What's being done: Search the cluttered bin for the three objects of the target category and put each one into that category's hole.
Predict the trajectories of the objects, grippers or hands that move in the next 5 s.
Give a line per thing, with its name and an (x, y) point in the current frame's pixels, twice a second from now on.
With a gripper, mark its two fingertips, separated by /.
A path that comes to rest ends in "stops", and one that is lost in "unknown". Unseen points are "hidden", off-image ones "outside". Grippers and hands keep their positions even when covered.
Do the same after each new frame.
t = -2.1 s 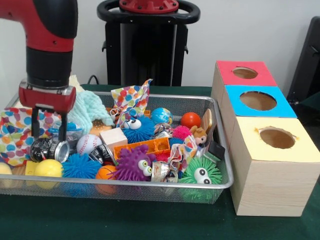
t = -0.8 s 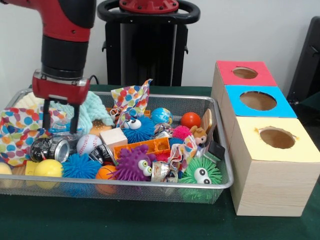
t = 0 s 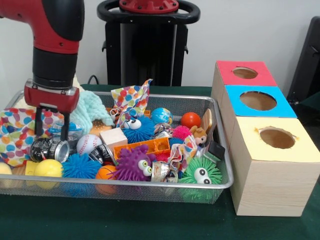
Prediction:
crushed clear plastic bottle: (66, 133) (66, 132) (66, 132) (67, 131) (69, 128) stops
crushed black and red soda can: (50, 151) (50, 151) (51, 151) (50, 149) (50, 143) (58, 147) stops
gripper: (55, 138)/(37, 135) (69, 143)/(49, 140) (71, 150)/(52, 147) (63, 144)/(48, 137) (63, 136)/(53, 127) (61, 124)/(51, 115) (62, 119)/(52, 110) (67, 118)/(57, 109) (77, 120)/(68, 111) (67, 120)/(59, 110) (51, 116)/(45, 106)

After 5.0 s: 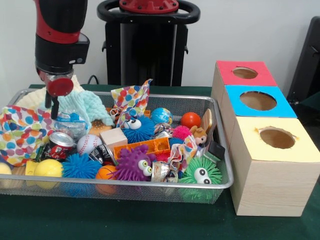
gripper: (51, 114)/(46, 107) (52, 108)/(52, 108) (54, 110)/(52, 108) (55, 113)/(48, 103) (51, 112)/(45, 102) (46, 104)/(39, 94) (62, 89)/(53, 79) (66, 97)/(56, 87) (54, 109)/(45, 99) (55, 125)/(45, 114) (62, 131)/(52, 120)

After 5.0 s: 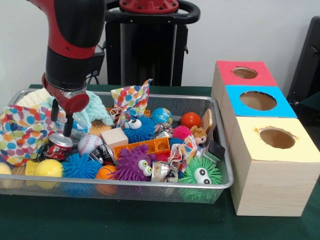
gripper: (62, 131)/(52, 120) (59, 132)/(49, 121) (55, 133)/(46, 122) (39, 136)/(30, 124) (43, 136)/(35, 125) (50, 136)/(42, 125) (59, 134)/(50, 123) (64, 131)/(55, 121) (67, 128)/(58, 117) (65, 123)/(63, 120) (63, 123)/(61, 120)

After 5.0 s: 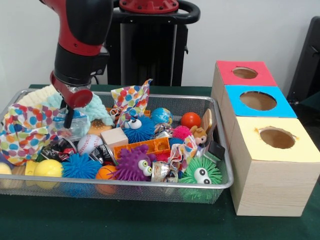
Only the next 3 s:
crushed clear plastic bottle: (71, 125) (66, 122) (78, 115) (112, 109) (133, 106) (147, 105) (157, 101)
gripper: (63, 123)/(60, 120) (57, 121)/(55, 118) (69, 113)/(67, 110) (107, 106)/(103, 104) (124, 106)/(120, 104) (142, 105)/(138, 103) (149, 101)/(145, 99)

